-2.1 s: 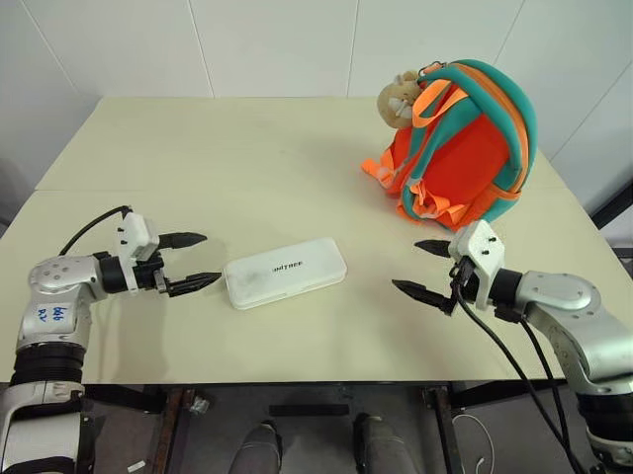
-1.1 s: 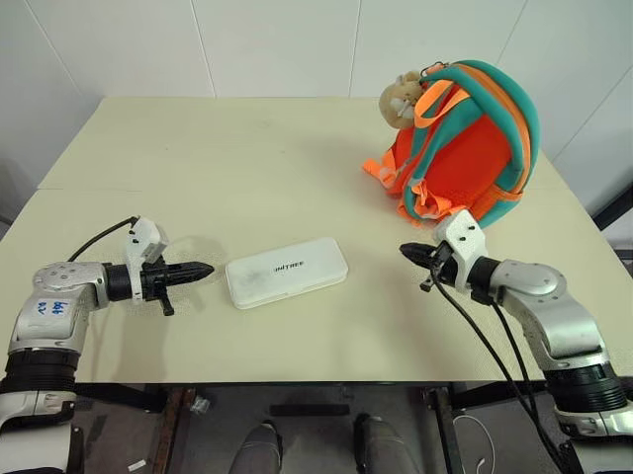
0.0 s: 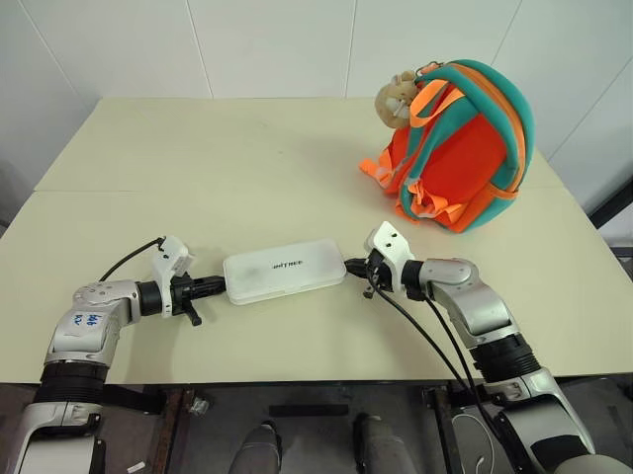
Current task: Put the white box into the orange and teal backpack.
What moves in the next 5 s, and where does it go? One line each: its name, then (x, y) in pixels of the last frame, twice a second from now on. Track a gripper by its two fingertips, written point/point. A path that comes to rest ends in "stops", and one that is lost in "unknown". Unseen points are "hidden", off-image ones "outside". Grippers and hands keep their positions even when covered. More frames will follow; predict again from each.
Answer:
white plastic box: (285, 272) (274, 270) (277, 272) (278, 274) (280, 275) (293, 284) (314, 298) (328, 306) stops
left gripper: (235, 281)/(236, 284) (230, 283)/(231, 286) (218, 275)/(219, 278) (211, 269)/(212, 272) (221, 272)/(222, 275) (234, 279)/(234, 282) (252, 295)/(252, 298) (263, 306)/(263, 309) (257, 295)/(257, 298) (256, 277)/(248, 272) (261, 284)/(247, 288)
right gripper: (342, 263)/(341, 266) (341, 273)/(340, 276) (343, 272)/(342, 274) (340, 270)/(339, 272) (340, 276)/(339, 278) (355, 288)/(354, 291) (378, 301)/(377, 303) (393, 307)/(392, 310) (401, 311)/(400, 313) (423, 287)/(415, 307) (429, 267)/(414, 301)

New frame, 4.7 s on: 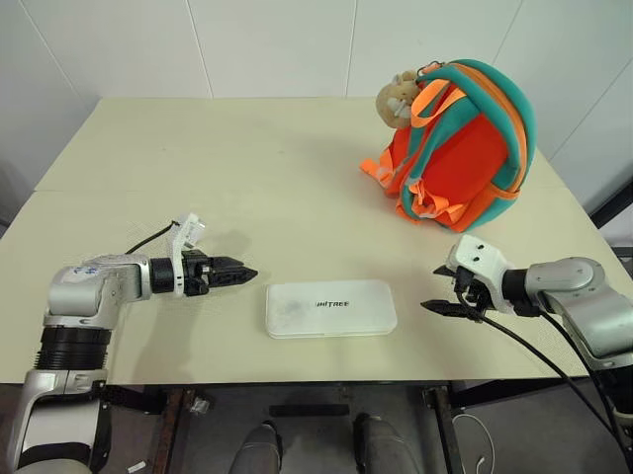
white plastic box: (332, 308) (332, 308) (332, 308) (335, 304) (337, 301) (340, 280) (339, 244) (318, 220) (267, 190) (209, 161) (212, 163)
orange and teal backpack: (462, 147) (462, 147) (462, 147) (462, 147) (462, 147) (462, 147) (462, 146) (461, 143) (438, 150) (385, 176) (370, 210)
beige plush hamster zipper charm: (401, 101) (401, 101) (401, 101) (401, 101) (401, 101) (401, 101) (401, 100) (399, 95) (371, 106) (308, 153) (276, 199)
left gripper: (258, 273)/(244, 264) (262, 291)/(248, 304) (275, 288)/(267, 311) (286, 287)/(277, 305) (297, 285)/(286, 300) (302, 268)/(291, 281) (296, 238)/(286, 253) (276, 219)/(268, 237) (230, 191)/(226, 211) (177, 161)/(176, 182) (180, 163)/(178, 184)
right gripper: (432, 272)/(420, 304) (427, 265)/(410, 299) (418, 264)/(401, 298) (418, 261)/(400, 295) (417, 258)/(399, 291) (428, 222)/(403, 248) (438, 155)/(400, 169) (422, 129)/(391, 136) (394, 130)/(381, 132) (350, 157)/(341, 159) (333, 212)/(323, 217)

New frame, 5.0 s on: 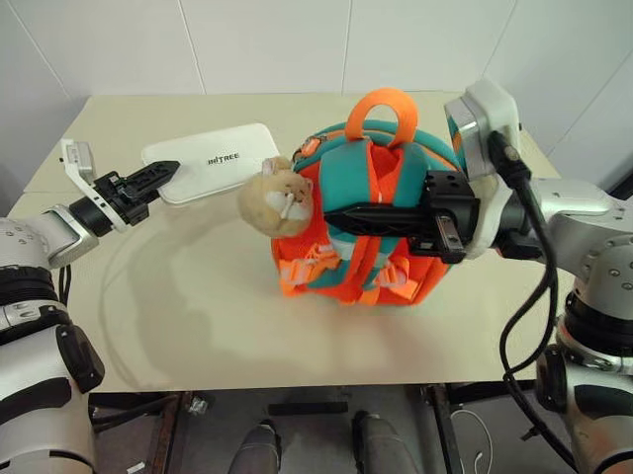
white plastic box: (212, 163) (203, 138) (219, 141) (241, 159) (256, 190) (294, 204) (351, 212) hidden hidden hidden hidden
orange and teal backpack: (370, 210) (379, 216) (383, 221) (385, 223) (384, 218) (383, 217) (383, 218) (379, 216) stops
beige plush hamster zipper charm: (276, 199) (313, 225) (319, 236) (328, 245) (318, 233) (305, 227) (297, 224) (291, 216) (295, 220) (299, 222) (300, 225)
left gripper: (180, 163)/(178, 184) (158, 150)/(155, 170) (161, 153)/(157, 171) (178, 167)/(170, 176) (202, 190)/(191, 180) (250, 204)/(241, 185) (308, 211)/(305, 189) (307, 207)/(307, 174) (277, 232)/(273, 189) (272, 243)/(267, 195) (303, 257)/(294, 204)
right gripper: (333, 212)/(323, 217) (379, 255)/(370, 260) (383, 256)/(374, 261) (385, 256)/(376, 261) (382, 255)/(373, 260) (371, 256)/(362, 261) (361, 256)/(352, 261) (359, 254)/(351, 259) (357, 255)/(348, 260) stops

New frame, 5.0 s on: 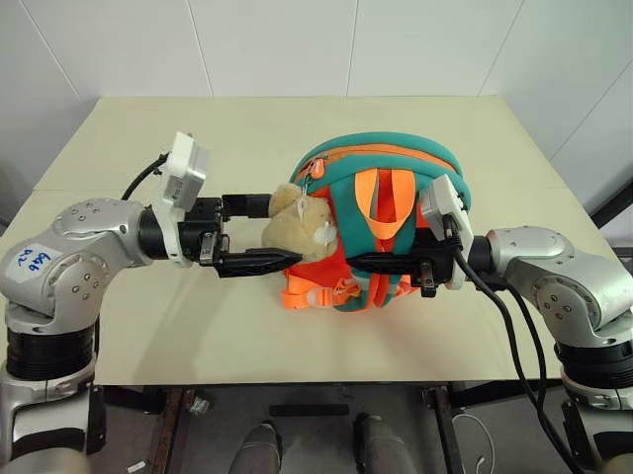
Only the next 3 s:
beige plush hamster zipper charm: (300, 225) (308, 227) (285, 189) (256, 190) (261, 222) (266, 247) (268, 246)
left gripper: (303, 257)/(294, 204) (303, 239)/(297, 219) (278, 198)/(272, 183) (251, 196)/(246, 186) (259, 228)/(257, 217) (262, 255)/(259, 238) (247, 258)/(233, 224)
right gripper: (354, 256)/(345, 261) (354, 256)/(345, 261) (355, 257)/(346, 261) (355, 260)/(346, 264) (368, 261)/(358, 266) (400, 261)/(389, 274) (490, 255)/(471, 294)

